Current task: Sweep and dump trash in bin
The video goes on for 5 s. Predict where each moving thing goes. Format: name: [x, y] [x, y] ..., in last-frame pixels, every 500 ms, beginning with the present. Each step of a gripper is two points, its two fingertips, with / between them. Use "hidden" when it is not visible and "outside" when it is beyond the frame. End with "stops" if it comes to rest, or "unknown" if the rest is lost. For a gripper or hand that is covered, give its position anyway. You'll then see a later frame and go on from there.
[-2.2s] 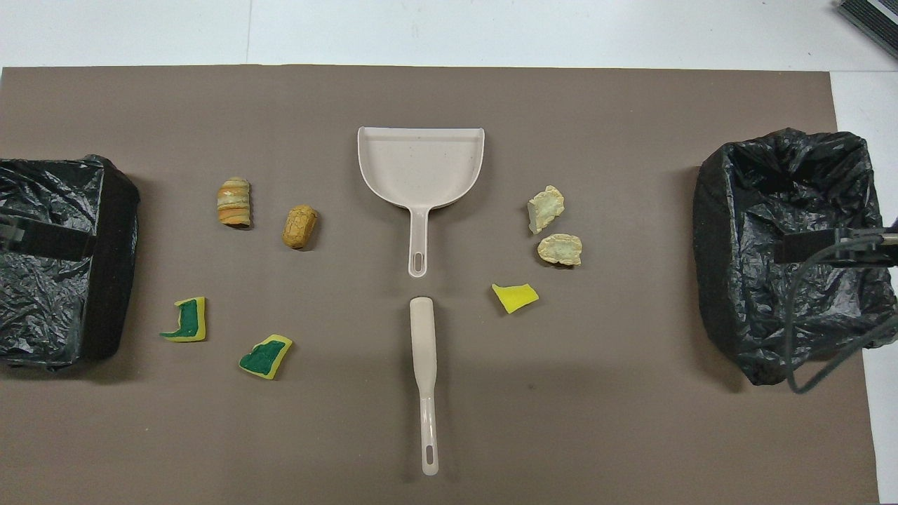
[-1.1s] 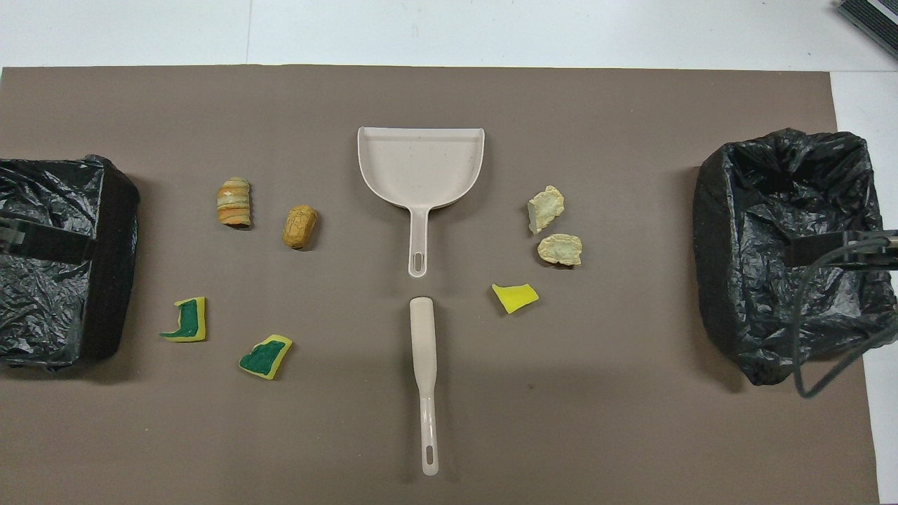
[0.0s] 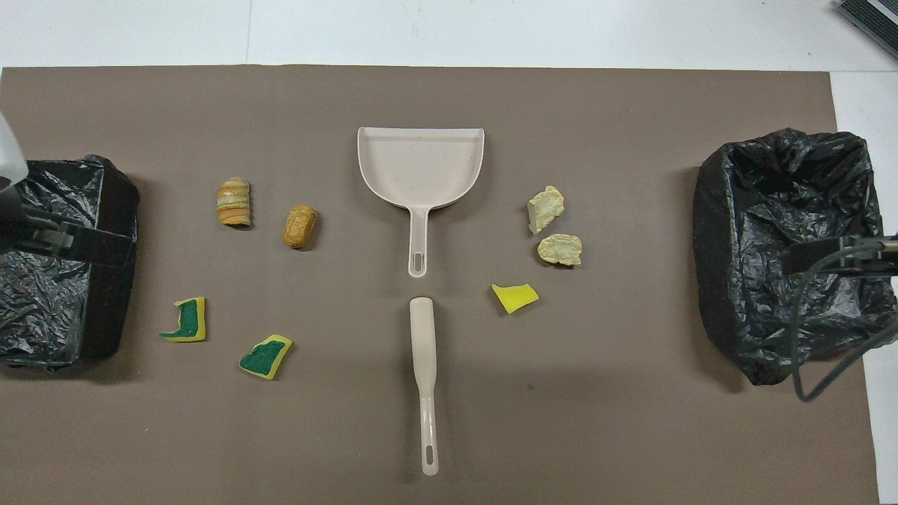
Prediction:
beige hand brush: [425, 379] [425, 379] [425, 379] [425, 379] [425, 379] [425, 379] [424, 379] [396, 365] [342, 332] [260, 275] [198, 228]
robot's left gripper: [121, 249]/[35, 229] [164, 257]/[81, 232] [304, 299]/[230, 280] [398, 350]/[335, 336] [443, 398]/[387, 388] [446, 416]/[400, 408] [429, 417]/[412, 414] [414, 416]/[399, 414] [345, 375]/[329, 374] [266, 309]/[249, 311] [191, 261]/[175, 260]
robot's right gripper: [869, 265]/[788, 263] [871, 267]/[789, 264] [877, 269]/[796, 265] [854, 283]/[777, 280] [825, 271]/[753, 269] [772, 260]/[707, 262] [768, 265]/[703, 269] [770, 263]/[705, 266] [706, 237]/[641, 237] [555, 205]/[497, 199] [469, 228]/[415, 223]

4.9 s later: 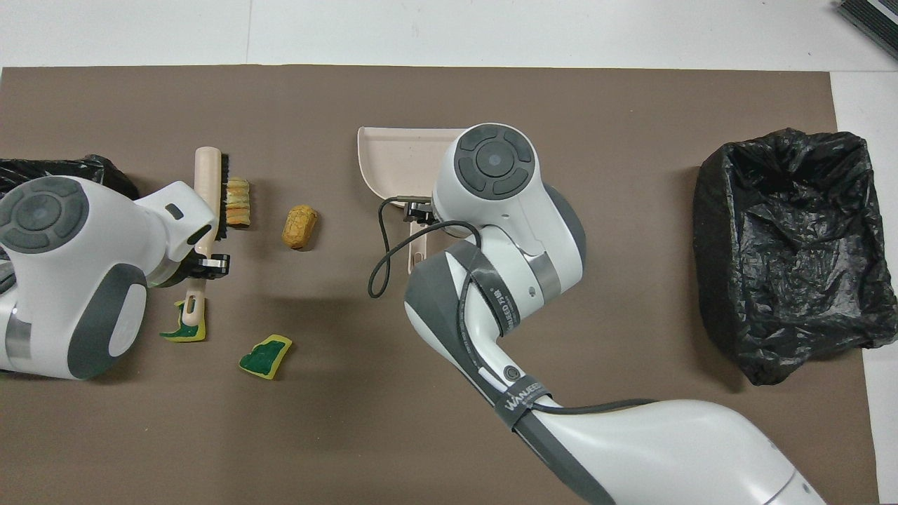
beige dustpan: [421, 180] [421, 180] [421, 180] [434, 171] [438, 187] [422, 261] [408, 289] [401, 289] stops
beige hand brush: [205, 231] [172, 218] [189, 236] [203, 264] [171, 299] [157, 354] [169, 369] [214, 367] [270, 361] [318, 344] [358, 329]
striped bread roll: [234, 202] [234, 202] [248, 210] [274, 226] stops
notched green-yellow sponge piece: [187, 320] [187, 320] [187, 320] [187, 320] [187, 320] [187, 320] [190, 320] [227, 317] [281, 309] [331, 281] [386, 269]
green-yellow sponge piece: [265, 356] [265, 356] [265, 356] [265, 356] [265, 356] [265, 356] [265, 356] [271, 354] [306, 340] [348, 337] [411, 309]
robot's left gripper: [205, 269]/[188, 269] [157, 249]/[141, 246] [172, 273]/[157, 268] [201, 294]/[186, 287] [169, 337]/[151, 337] [171, 387]/[154, 394] [181, 400]/[164, 408] [238, 396]/[222, 403] [296, 388]/[281, 395] [341, 370]/[327, 376] [378, 366]/[363, 368]
robot's right gripper: [478, 226]/[424, 220] [444, 237]/[393, 234] [440, 240]/[404, 239] [445, 227]/[428, 229] [508, 231]/[495, 245] [495, 281]/[490, 299] [484, 290]/[481, 308] [477, 292]/[474, 309] stops

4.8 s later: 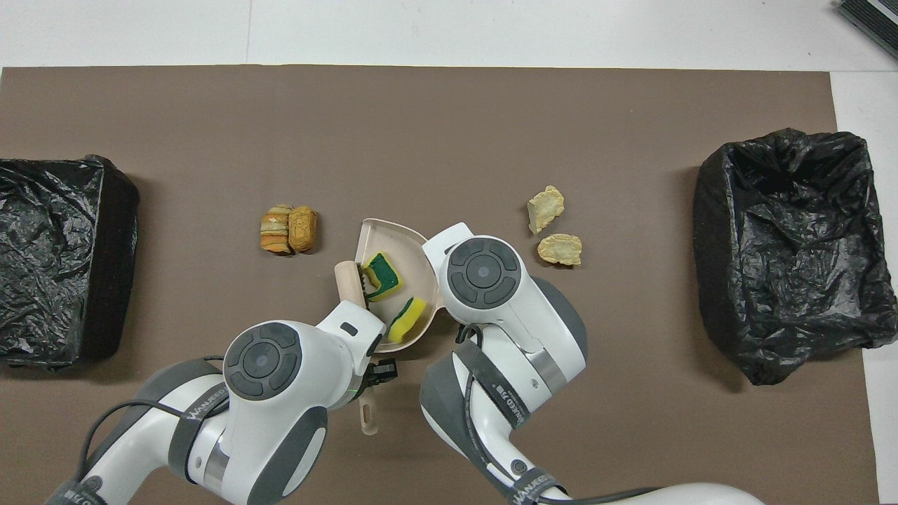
beige dustpan: [398, 289] [398, 289] [387, 286] [387, 286] [387, 286] [387, 286] [387, 286] [387, 286] [411, 273] [487, 251] [628, 241]
beige hand brush: [358, 344] [354, 305] [297, 269] [235, 240] [243, 241] [304, 277] [331, 297] [312, 295] [299, 305] [319, 338] [370, 382]
striped bread roll: [276, 230] [276, 230] [276, 230] [276, 230] [283, 234] [342, 270] [377, 293] [383, 297] [406, 285] [481, 267] [614, 261]
brown nugget: [302, 229] [302, 229] [302, 229] [302, 229] [308, 232] [364, 259] [395, 273] [400, 275] [424, 262] [500, 241] [636, 232]
notched green-yellow sponge piece: [380, 276] [393, 257] [370, 247] [370, 247] [374, 248] [400, 261] [417, 263] [421, 261] [446, 248] [525, 224] [665, 213]
green-yellow sponge piece: [406, 320] [418, 292] [411, 293] [411, 293] [411, 294] [413, 297] [415, 302] [415, 304] [441, 293] [520, 275] [661, 267]
robot's left gripper: [372, 374]/[357, 378] [360, 340]/[345, 340] [297, 307]/[282, 305] [222, 272]/[206, 270] [222, 272]/[210, 265] [285, 310]/[274, 302] [324, 338]/[313, 330] [297, 328]/[282, 322] [291, 341]/[276, 338] [319, 376]/[303, 375] [377, 421]/[362, 420]
robot's right gripper: [474, 294]/[471, 312] [474, 295]/[470, 312] [465, 303]/[458, 320] [465, 303]/[458, 320] [465, 303]/[458, 320] [465, 303]/[458, 320] [465, 303]/[459, 320] [465, 303]/[459, 320] [481, 296]/[474, 313] [572, 274]/[565, 293] [741, 261]/[734, 281]

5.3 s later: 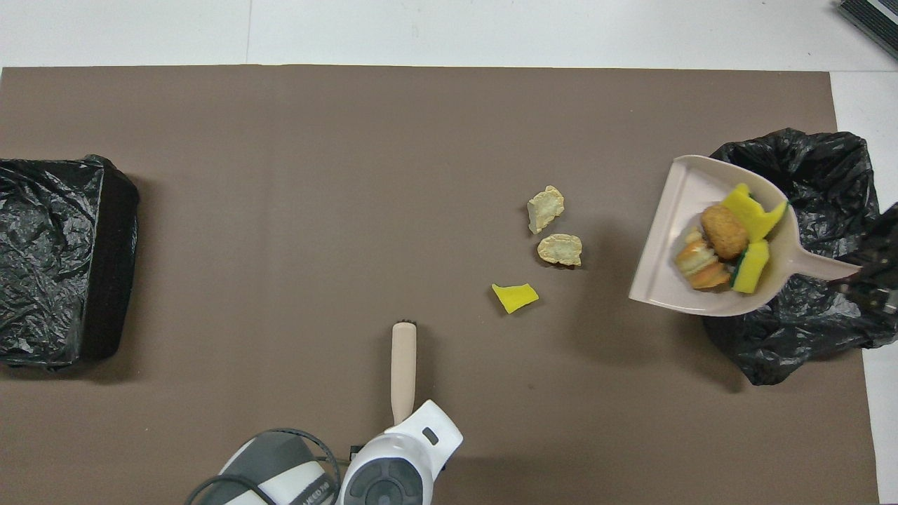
beige dustpan: [720, 240] [860, 260] [879, 265] [887, 261] [874, 249] [719, 210] [573, 178] [462, 165] [416, 180] [401, 195] [401, 195]
beige hand brush: [401, 405] [417, 428] stops
striped bread roll: [700, 262] [833, 278] [819, 288] [797, 304] [797, 304] [797, 304] hidden [797, 304] stops
brown nugget: [724, 231] [854, 246] [819, 254] [759, 276] [759, 274] [759, 274] hidden [759, 274] stops
notched green-yellow sponge piece: [754, 212] [880, 225] [838, 232] [772, 229] [770, 230] [770, 230] hidden [770, 230] stops
green-yellow sponge piece: [751, 267] [884, 281] [867, 278] [826, 303] [819, 300] [819, 300] hidden [819, 300] stops
robot's left gripper: [407, 447]/[392, 446] [423, 470]/[408, 470] [426, 469]/[406, 469] [444, 417]/[389, 414] [368, 282]/[306, 272] [210, 217]/[139, 203] [95, 225]/[9, 203] [91, 217]/[5, 194] [90, 223]/[4, 200] [88, 231]/[2, 215] [90, 230]/[4, 214]
robot's right gripper: [841, 263]/[835, 283] outside outside outside outside [842, 251]/[827, 274] [605, 246]/[585, 255] [474, 234]/[455, 235] [410, 256]/[393, 256] [429, 258]/[389, 257] [463, 284]/[403, 285]

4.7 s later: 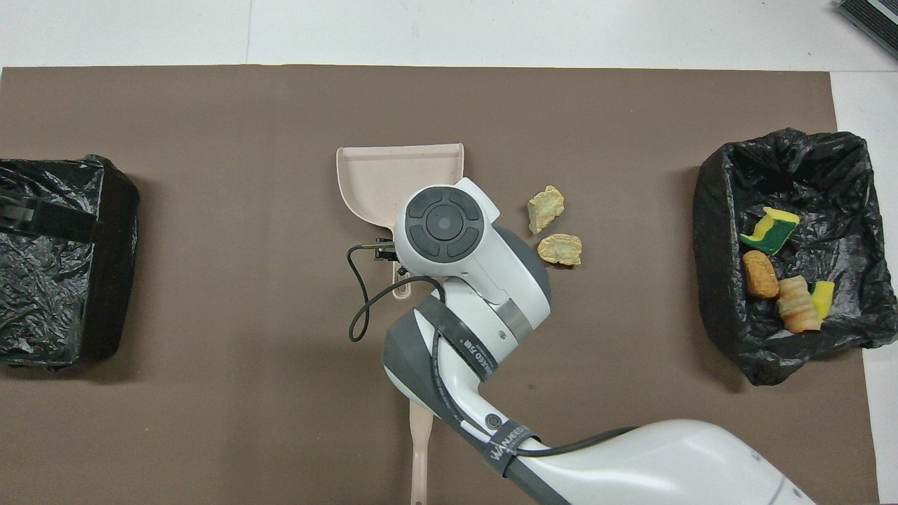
beige dustpan: [401, 195] [401, 195] [401, 195] [401, 195] [401, 195] [402, 195] [413, 191] [417, 188] [409, 202] [404, 240] [404, 270]
beige hand brush: [421, 428] [421, 428] [421, 428] [421, 428] [421, 428] [420, 427] [479, 393] [552, 341] [606, 279] [578, 268] [597, 262]
pale dumpling: [544, 208] [544, 208] [544, 208] [544, 208] [544, 208] [544, 208] [544, 208] [544, 208] [544, 208] [531, 208] [499, 213]
pale dumpling: [560, 250] [560, 250] [560, 250] [560, 250] [560, 250] [560, 250] [560, 250] [560, 250] [560, 250] [536, 254] [510, 262]
robot's left gripper: [88, 230]/[1, 215] [96, 221]/[9, 205] [233, 202]/[160, 184] [366, 241]/[305, 228] [423, 256]/[370, 246] [422, 260]/[372, 250] [410, 257]/[390, 253] [403, 251]/[386, 245] [355, 256]/[341, 243] [336, 269]/[329, 252] [325, 296]/[322, 278]
robot's right gripper: [450, 256]/[398, 255] [462, 316]/[401, 317] [448, 417]/[391, 420] [443, 459]/[389, 461] [445, 468]/[396, 470] [428, 475]/[413, 475] [462, 453]/[446, 453] [565, 386]/[548, 387] [644, 302]/[629, 307] [602, 297]/[589, 302] [592, 306]/[577, 311]

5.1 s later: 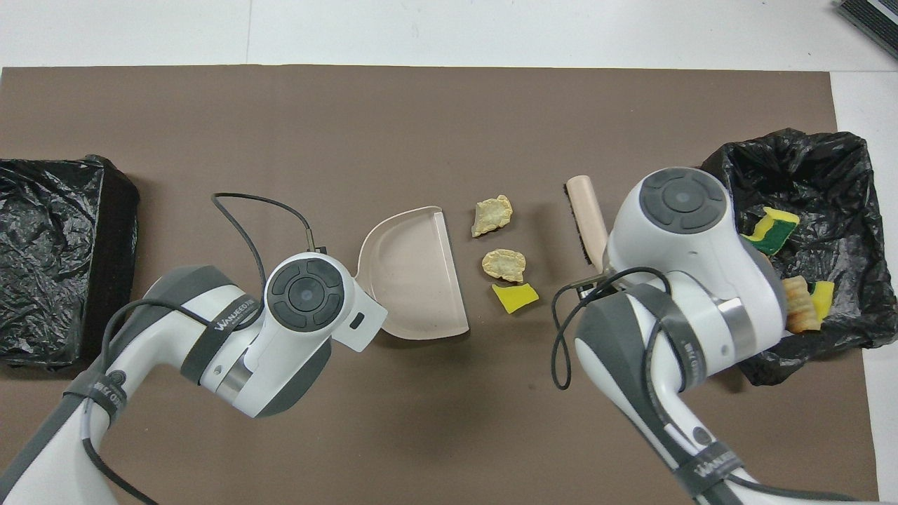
beige dustpan: [404, 278] [404, 278] [404, 278] [404, 278] [404, 278] [404, 278] [398, 275] [379, 266] [352, 257] [326, 259] [326, 261]
beige hand brush: [602, 261] [583, 253] [491, 286] [480, 299] [571, 318] [486, 327] [464, 326] [477, 342] [489, 374] [484, 344] [447, 327]
pale dumpling: [491, 215] [491, 215] [443, 245] [387, 288] [387, 287] [385, 286] [380, 272] [362, 255] [334, 246] [309, 248] [311, 251]
pale dumpling: [504, 264] [504, 264] [456, 287] [419, 311] [421, 312] [410, 313] [404, 301] [385, 287] [353, 278] [323, 279] [327, 282]
yellow scrap: [515, 297] [515, 297] [503, 299] hidden [499, 300] [447, 311] [436, 301] [433, 285] [421, 277] [408, 280] [408, 279]
robot's left gripper: [325, 299]/[322, 281] [325, 300]/[322, 282] [324, 300]/[321, 283] [325, 300]/[321, 282] [325, 300]/[321, 282] [325, 300]/[321, 283] [324, 299]/[321, 281] [304, 287]/[302, 269] [263, 269]/[262, 251] [236, 277]/[233, 259] [244, 280]/[242, 263]
robot's right gripper: [621, 298]/[605, 302] [607, 282]/[594, 288] [509, 319]/[496, 325] [489, 334]/[474, 338] [603, 361]/[587, 364] [512, 367]/[498, 371] [457, 365]/[443, 367] [493, 389]/[476, 390] [505, 429]/[489, 431] [500, 392]/[485, 395] [460, 366]/[446, 368]

